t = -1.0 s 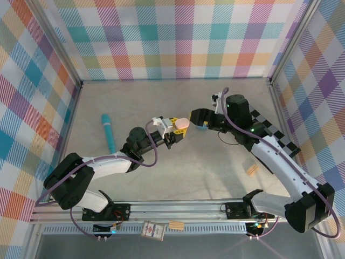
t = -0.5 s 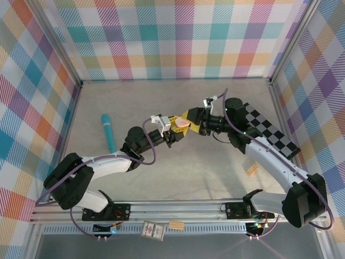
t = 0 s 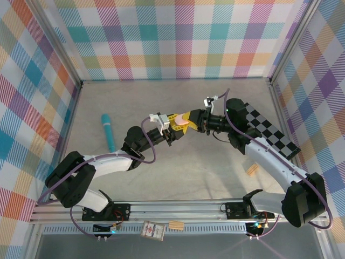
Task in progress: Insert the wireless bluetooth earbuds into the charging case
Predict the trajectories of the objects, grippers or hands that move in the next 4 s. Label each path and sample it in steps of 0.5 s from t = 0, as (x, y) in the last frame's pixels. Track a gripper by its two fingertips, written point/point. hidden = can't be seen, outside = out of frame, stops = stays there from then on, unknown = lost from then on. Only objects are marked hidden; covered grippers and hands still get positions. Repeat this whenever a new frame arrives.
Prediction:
pink earbud charging case: (182, 120) (183, 122) (188, 133) (192, 145) stops
robot's left gripper: (183, 118)/(187, 124) (177, 120)/(186, 139) (166, 137)/(174, 157) (165, 139)/(173, 158) (138, 127)/(155, 139) (110, 134)/(129, 136) (111, 129)/(129, 129) (113, 126)/(131, 126) (113, 127)/(131, 127)
robot's right gripper: (184, 118)/(185, 120) (186, 119)/(187, 121) (187, 136)/(189, 138) (190, 141)/(194, 143) (195, 128)/(212, 131) (223, 127)/(242, 126) (228, 126)/(246, 126) stops

